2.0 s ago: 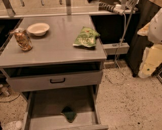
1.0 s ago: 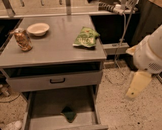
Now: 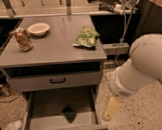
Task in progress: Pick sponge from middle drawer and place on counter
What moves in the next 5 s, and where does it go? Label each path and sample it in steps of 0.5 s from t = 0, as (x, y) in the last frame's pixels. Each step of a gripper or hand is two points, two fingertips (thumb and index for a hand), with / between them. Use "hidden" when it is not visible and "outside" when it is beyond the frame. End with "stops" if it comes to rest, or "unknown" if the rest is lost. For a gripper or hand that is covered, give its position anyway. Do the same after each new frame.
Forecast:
robot gripper with yellow fingers: (105, 119)/(106, 75) (90, 126)/(94, 85) (86, 127)/(91, 88) (80, 128)/(88, 91) (77, 126)/(86, 92) (74, 124)/(84, 91) (70, 125)/(82, 93) (65, 124)/(78, 94) (64, 124)/(76, 95) (62, 124)/(76, 97) (61, 122)/(75, 99)

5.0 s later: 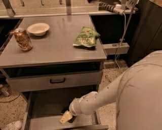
green and yellow sponge: (69, 114) (69, 114) (69, 114) (69, 114) (69, 114) (68, 115) (67, 118) (66, 117) (66, 116) (66, 112) (67, 109)
robot gripper with yellow fingers: (61, 122)/(75, 99) (60, 124)/(74, 101) (58, 125)/(72, 103) (57, 126)/(71, 105) (57, 126)/(70, 106) (58, 123)/(67, 109) (59, 119)/(63, 115) (59, 119)/(63, 115) (58, 118)/(62, 113) (58, 114)/(62, 109) (59, 110)/(63, 105)
human hand: outside outside (1, 109)/(0, 115) (3, 110)/(0, 114) (2, 115)/(0, 117) outside outside outside outside outside outside

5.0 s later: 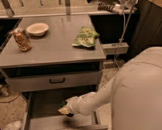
green and yellow sponge: (67, 109) (69, 106) (67, 105) (64, 102) (63, 98) (61, 94) (58, 86) (57, 78) (58, 74) (59, 56) (58, 53)
robot gripper with yellow fingers: (59, 110)/(63, 105) (61, 107)/(66, 101) (59, 106)/(64, 100) (56, 104)/(61, 97) (54, 100)/(59, 92) (51, 96)/(57, 88) (48, 89)/(54, 81) (46, 82)/(52, 72) (47, 77)/(53, 68) (47, 58)/(54, 50) (46, 55)/(53, 47)

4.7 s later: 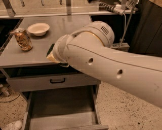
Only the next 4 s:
green and yellow sponge: (59, 55) (57, 51) (57, 47) (56, 43) (56, 42) (57, 45) (57, 47) stops
robot gripper with yellow fingers: (47, 58)/(54, 49) (46, 54)/(53, 46) (45, 50)/(52, 42) (45, 46)/(52, 39) (46, 44)/(52, 38) (47, 48)/(52, 41) (47, 50)/(52, 44) stops

